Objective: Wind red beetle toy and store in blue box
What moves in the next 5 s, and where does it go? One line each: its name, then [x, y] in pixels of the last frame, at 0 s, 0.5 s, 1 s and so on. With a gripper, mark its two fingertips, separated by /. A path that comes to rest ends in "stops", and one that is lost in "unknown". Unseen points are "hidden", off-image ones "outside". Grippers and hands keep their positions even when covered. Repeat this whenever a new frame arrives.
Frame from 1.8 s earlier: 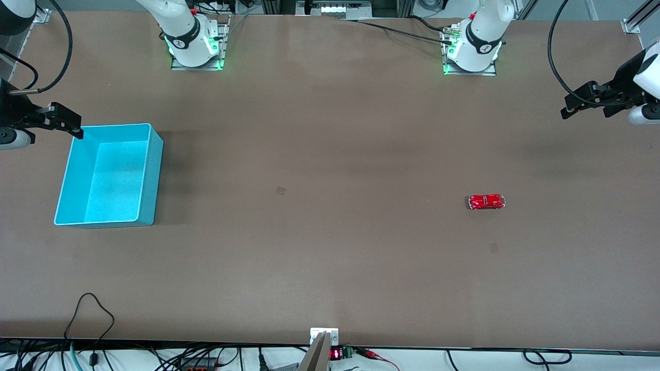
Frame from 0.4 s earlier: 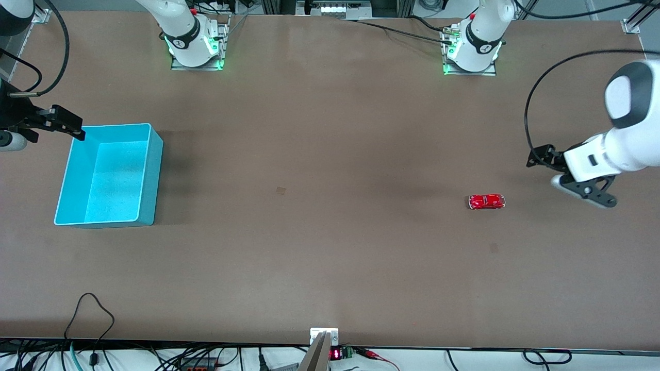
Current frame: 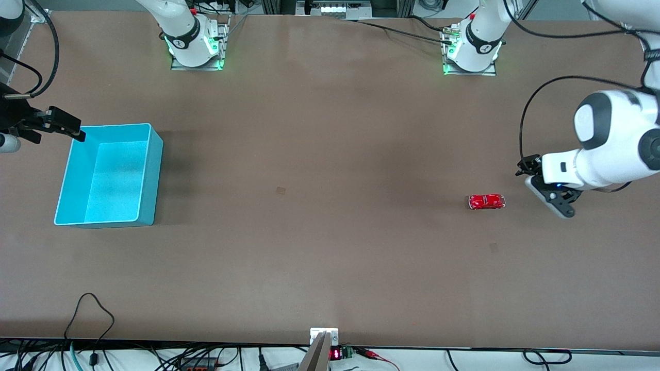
red beetle toy car: [487, 202] [487, 202] [487, 202] [487, 201] [487, 200] [487, 199] [488, 199] [497, 199] [523, 199] [536, 198] [488, 197]
robot's left gripper: [518, 174]/[541, 197] [512, 182]/[525, 208] [493, 186]/[501, 212] [488, 185]/[493, 210] [486, 189]/[489, 206] [488, 192]/[490, 204] [488, 192]/[490, 204] [496, 192]/[498, 204] [523, 193]/[525, 205] [542, 192]/[544, 205] [551, 185]/[552, 214]

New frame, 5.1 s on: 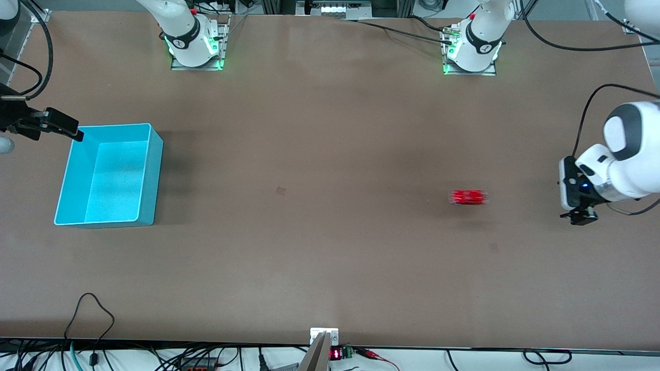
red beetle toy car: [469, 197] [324, 194] [215, 191] [180, 190] stops
robot's left gripper: [560, 185]/[562, 215] [551, 188]/[559, 219] [538, 204]/[566, 229] [560, 205]/[598, 208] [579, 171]/[618, 171] [572, 157]/[613, 156] [569, 140]/[609, 139] [569, 136]/[608, 134] [568, 133]/[607, 131] stops
robot's right gripper: [40, 136]/[80, 138] [40, 136]/[80, 138] [40, 136]/[80, 138] [42, 137]/[82, 139] [78, 155]/[114, 155] [90, 160]/[124, 160] [118, 181]/[148, 171] [152, 191]/[170, 169] [173, 200]/[179, 174] [175, 197]/[178, 172] [180, 196]/[182, 173]

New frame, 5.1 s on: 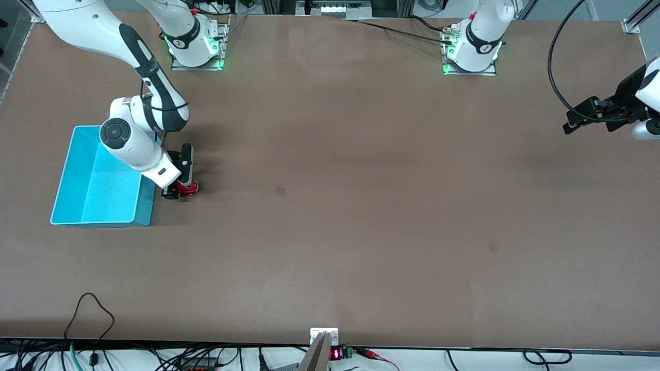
red beetle toy car: [180, 190] [183, 187] [157, 184] [131, 181] [112, 175] [107, 161] [113, 159] [118, 157] [120, 156] stops
robot's right gripper: [180, 195]/[182, 175] [186, 192]/[189, 180] [186, 186]/[192, 174] [124, 191]/[136, 181] [102, 173]/[116, 169] [99, 162]/[112, 161] [105, 162]/[118, 161] [110, 159]/[123, 159] [112, 158]/[125, 158] [100, 162]/[124, 161] [62, 173]/[94, 171]

